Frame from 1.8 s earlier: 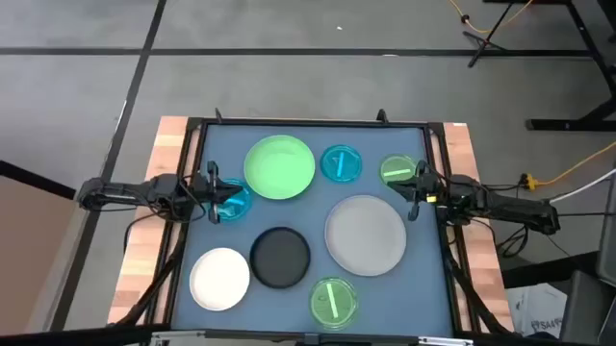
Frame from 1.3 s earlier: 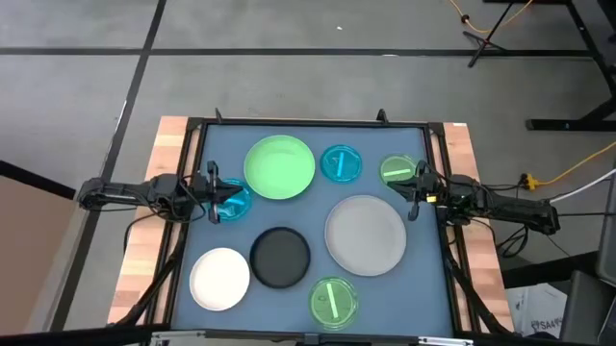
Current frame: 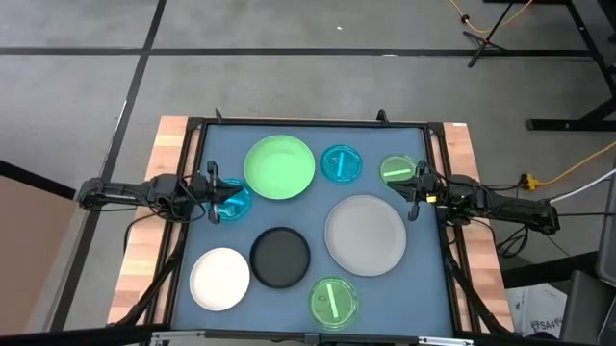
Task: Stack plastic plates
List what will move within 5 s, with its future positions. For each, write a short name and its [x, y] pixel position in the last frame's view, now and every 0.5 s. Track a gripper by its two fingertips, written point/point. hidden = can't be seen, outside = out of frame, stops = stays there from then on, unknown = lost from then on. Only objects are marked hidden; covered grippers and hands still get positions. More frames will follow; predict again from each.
robot's left gripper: [243, 189]/[243, 189] [238, 171]/[238, 172] [234, 162]/[237, 168] [235, 163]/[237, 169] [241, 166]/[243, 172] [251, 169]/[254, 176] [281, 171]/[284, 179] [310, 182]/[313, 190] [291, 190]/[294, 198] [283, 192]/[286, 199] [280, 193]/[282, 200]

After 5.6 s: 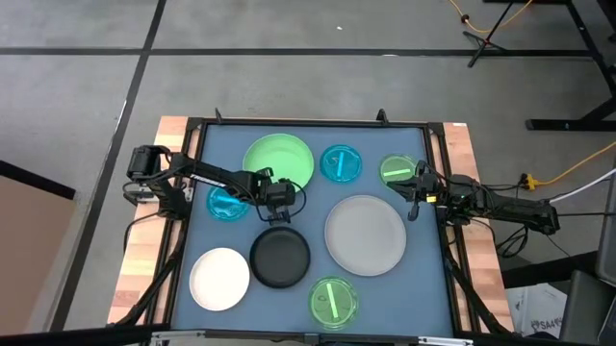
green plastic plate: [278, 165] [271, 167] [275, 167] [307, 175] [340, 192] [355, 214] [360, 227] [365, 231] stops
translucent blue lid: [228, 201] [219, 208] stops
robot's left gripper: [281, 197]/[281, 199] [283, 198]/[283, 198] [288, 197]/[288, 197] [312, 199]/[312, 199] [332, 225]/[332, 225] [341, 251]/[341, 251] [344, 254]/[343, 256] [344, 252]/[342, 257] [344, 251]/[342, 257] [342, 246]/[341, 252] [326, 226]/[326, 231]

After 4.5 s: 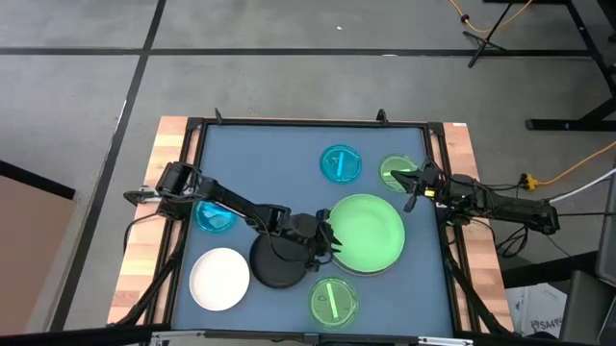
black plastic plate: [280, 258] [280, 258] [280, 258] [280, 258] [280, 258] [282, 258] [284, 258] [287, 259] [285, 262] [296, 259] [339, 226]
robot's left gripper: [342, 246]/[341, 251] [324, 224]/[324, 229] [288, 217]/[289, 221] [272, 225]/[274, 229] [269, 228]/[271, 232] [269, 227]/[271, 232] [273, 230]/[274, 233] [279, 232]/[279, 232] [278, 235]/[278, 235] [289, 231]/[289, 231] [320, 206]/[320, 206]

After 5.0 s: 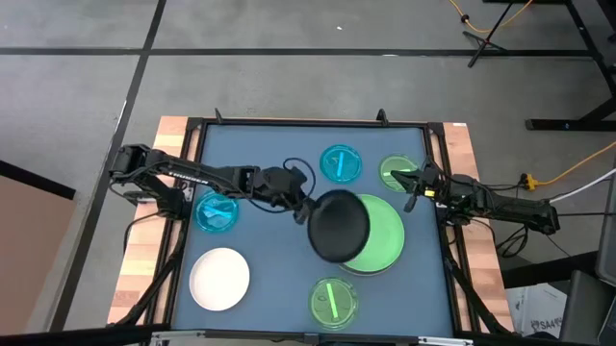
black plastic plate: [339, 226] [357, 220] [369, 225] [366, 227] [363, 229] [361, 231] [362, 234] stops
robot's left gripper: [320, 206]/[320, 206] [336, 203]/[336, 203] [346, 210]/[346, 210] [343, 216]/[343, 216] [340, 215]/[341, 215] [339, 217]/[340, 217] [338, 216]/[340, 218] [339, 213]/[342, 215] [344, 208]/[346, 211] [324, 211]/[325, 215] [271, 232]/[271, 236]

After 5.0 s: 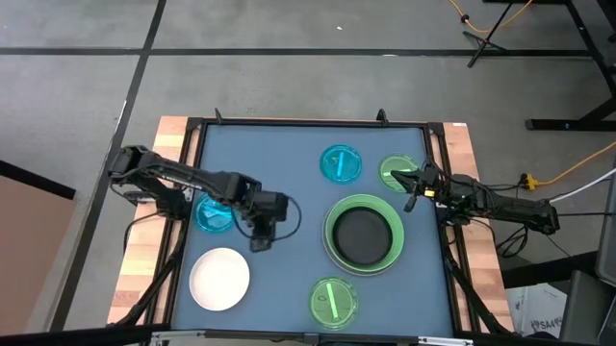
white plastic plate: [219, 279] [219, 279] [219, 279] [219, 279] [219, 279] [233, 281] [257, 271] [297, 244] [332, 211] [351, 217] [359, 227]
robot's left gripper: [271, 232]/[271, 236] [246, 244]/[245, 249] [235, 247]/[234, 252] [232, 248]/[232, 252] [234, 250]/[233, 253] [237, 254]/[237, 254] [255, 251]/[255, 251] [282, 235]/[282, 235] [309, 204]/[309, 204] [329, 215]/[329, 215] [336, 229]/[337, 229]

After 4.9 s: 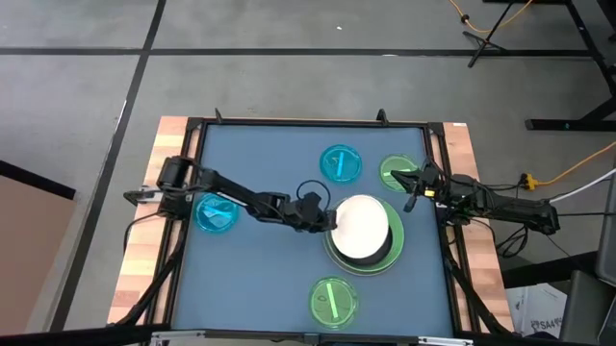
robot's left gripper: [336, 227]/[337, 227] [335, 229]/[336, 229] [334, 227]/[335, 227] [334, 227]/[335, 227] [333, 227]/[336, 228] [333, 233]/[336, 234] [334, 232]/[336, 233] [337, 216]/[339, 218] [331, 194]/[332, 197] [327, 182]/[328, 185] [327, 181]/[328, 184]
robot's right gripper: [392, 172]/[392, 172] [392, 172]/[392, 172] [392, 172]/[392, 172] [392, 172]/[392, 172] [392, 172]/[392, 172] [392, 172]/[392, 172] [392, 172]/[392, 172] [392, 172]/[392, 172] [393, 171]/[393, 170] [395, 167]/[398, 161] [398, 161]/[403, 155]

